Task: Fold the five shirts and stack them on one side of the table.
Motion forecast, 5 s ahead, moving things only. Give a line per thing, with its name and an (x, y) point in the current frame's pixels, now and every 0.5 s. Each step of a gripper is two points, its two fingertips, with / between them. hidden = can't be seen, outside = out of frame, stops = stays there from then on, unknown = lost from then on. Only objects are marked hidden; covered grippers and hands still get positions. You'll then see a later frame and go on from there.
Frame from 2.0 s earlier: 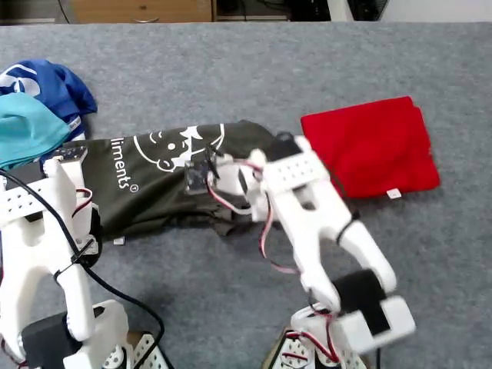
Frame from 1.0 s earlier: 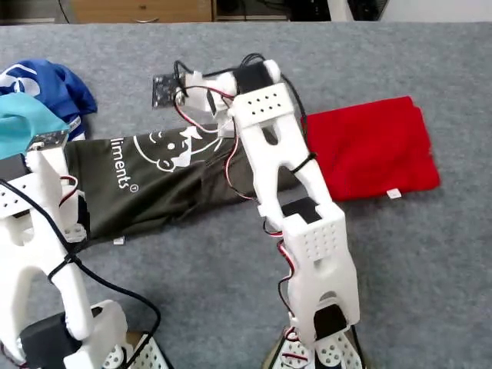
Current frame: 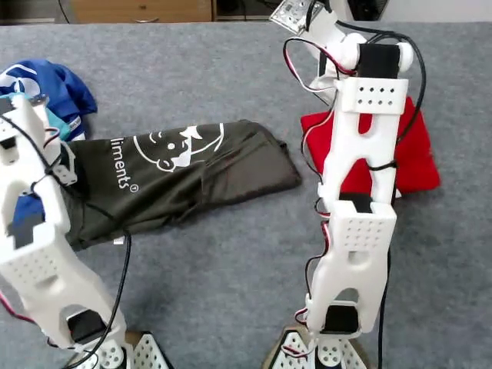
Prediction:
dark green printed shirt: (171, 177) (171, 177) (171, 177) (179, 174) (187, 171) (211, 167) (235, 164) (236, 165) (237, 166) stops
left gripper: (87, 197)/(65, 208) (83, 192)/(61, 203) (79, 189)/(75, 192) (96, 179)/(91, 182) (112, 170)/(107, 171) (180, 160)/(175, 160) (236, 153)/(231, 153) (193, 159)/(186, 159) (151, 165)/(142, 165) (119, 173)/(109, 173) (130, 188)/(121, 188)
right gripper: (327, 106)/(337, 101) (327, 106)/(337, 101) (327, 106)/(337, 101) (345, 100)/(354, 96) (362, 94)/(372, 90) (393, 96)/(402, 94) (406, 104)/(416, 102) (339, 126)/(349, 122) (271, 147)/(282, 141) (222, 166)/(234, 159) (249, 175)/(259, 169)

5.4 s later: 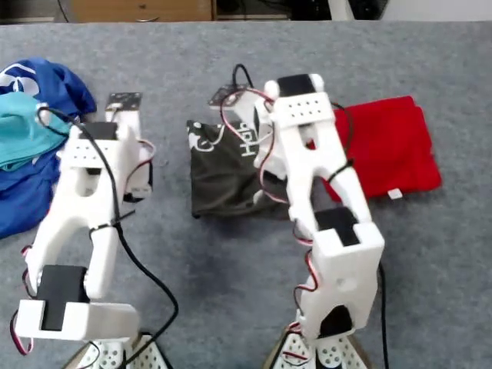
left gripper: (138, 201)/(131, 200) (194, 154)/(183, 152) (205, 152)/(195, 150) (199, 152)/(192, 150) (188, 138)/(180, 137) (195, 156)/(186, 153) (189, 201)/(182, 198) (192, 198)/(185, 195) (182, 206)/(175, 203) (167, 219)/(161, 217) (153, 232)/(146, 230)
right gripper: (271, 181)/(278, 177) (300, 209)/(306, 205) (301, 205)/(307, 201) (300, 213)/(307, 209) (300, 169)/(309, 164) (288, 135)/(300, 129) (281, 133)/(289, 129) (297, 106)/(306, 102) (294, 123)/(307, 119) (285, 151)/(302, 149) (276, 179)/(297, 179)

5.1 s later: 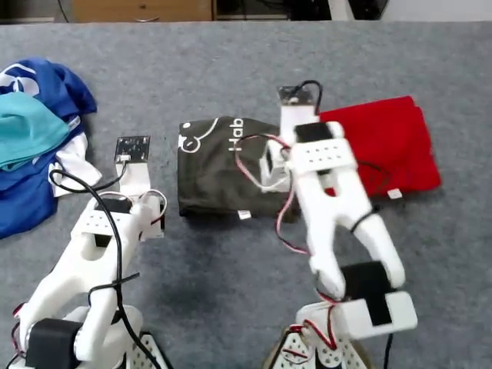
dark green printed shirt: (238, 167) (238, 166) (239, 165) (273, 158) (318, 149) (363, 140) (372, 140) (381, 148) (384, 151) stops
left gripper: (151, 234)/(145, 232) (151, 234)/(145, 232) (151, 234)/(145, 232) (151, 234)/(145, 232) (151, 234)/(145, 232) (151, 234)/(145, 232) (151, 234)/(145, 232) (151, 234)/(145, 232) (148, 229)/(139, 228) (90, 207)/(73, 210) (37, 188)/(15, 196)
right gripper: (275, 183)/(296, 183) (257, 197)/(282, 192) (263, 191)/(275, 188) (304, 179)/(310, 179) (356, 166)/(362, 166) (408, 153)/(414, 154) (416, 153)/(423, 154) (425, 155)/(433, 156) (406, 145)/(422, 148) (379, 138)/(397, 140) (361, 131)/(378, 133)

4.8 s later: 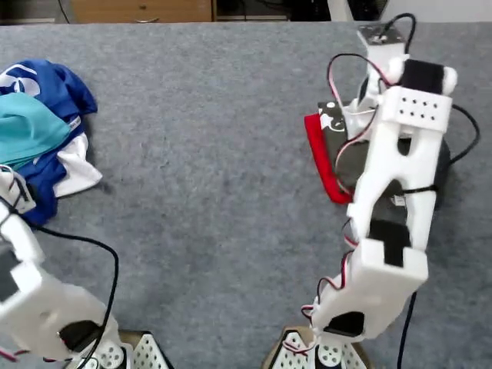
blue printed shirt: (37, 145) (37, 119) (82, 133) (117, 187) (118, 186) (125, 184) (204, 213) (223, 228) (237, 233) stops
turquoise shirt: (27, 129) (19, 108) (9, 142) (19, 149) (20, 150) (22, 152) stops
white shirt: (68, 163) (55, 160) (75, 146) (51, 132) (51, 132) (51, 132) (54, 137) stops
left gripper: (37, 188)/(15, 196) outside (99, 144)/(92, 147) (141, 173)/(136, 179) (72, 207)/(68, 211) (67, 214)/(64, 218) (67, 214)/(64, 218) (56, 201)/(53, 204) (91, 168)/(81, 177) (116, 156)/(102, 170) (134, 153)/(117, 171)
right gripper: (361, 135)/(378, 137) (361, 123)/(377, 125) (355, 120)/(370, 121) (306, 132)/(322, 130) (197, 177)/(213, 168) (200, 192)/(211, 184) (275, 218)/(281, 214) (320, 256)/(326, 253) (343, 265)/(349, 262) (351, 256)/(359, 252) (355, 243)/(366, 237)

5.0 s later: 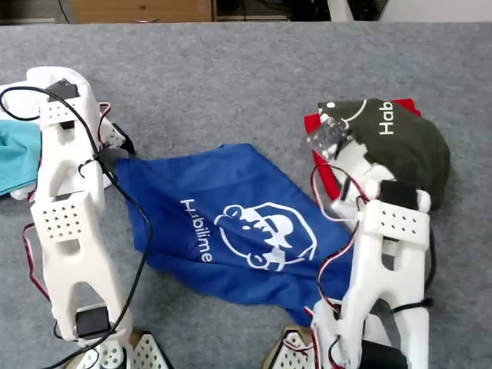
blue printed shirt: (240, 234) (240, 234) (240, 234) (240, 234) (240, 234) (239, 234) (236, 233) (225, 235) (201, 247) (175, 263) (160, 270)
left gripper: (134, 153)/(117, 171) (134, 158)/(118, 171) (132, 156)/(116, 168) (134, 158)/(118, 169) (136, 162)/(120, 171) (133, 166)/(122, 170) (123, 160)/(118, 161) (91, 164)/(86, 166) (52, 186)/(48, 189) outside outside
right gripper: (355, 243)/(366, 237) (349, 230)/(360, 224) (347, 228)/(358, 221) (347, 228)/(358, 222) (347, 229)/(358, 223) (347, 229)/(358, 223) (349, 216)/(360, 210) (334, 176)/(345, 170) (264, 151)/(277, 143) (185, 172)/(199, 162) (157, 192)/(172, 181)

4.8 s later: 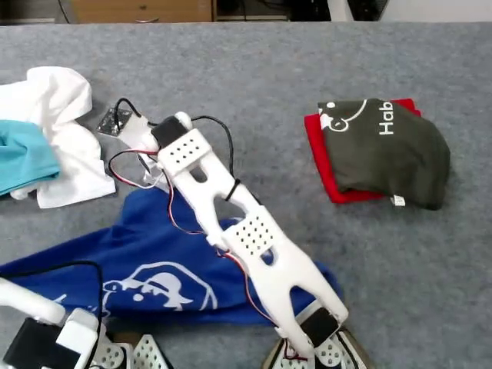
blue printed shirt: (165, 268) (158, 271) (158, 271) (158, 271) (155, 262) (148, 237) (174, 148) (224, 184) (240, 189) (226, 164) (204, 142)
left gripper: outside outside outside outside outside outside outside outside (5, 178)/(0, 183) (43, 121)/(39, 125) (65, 48)/(60, 52)
right gripper: (160, 189)/(175, 178) (154, 192)/(170, 181) (149, 196)/(165, 185) (147, 205)/(158, 197) (153, 180)/(158, 176) (160, 120)/(166, 115) (326, 23)/(341, 21) (458, 86)/(469, 85) (452, 41)/(467, 39) outside outside

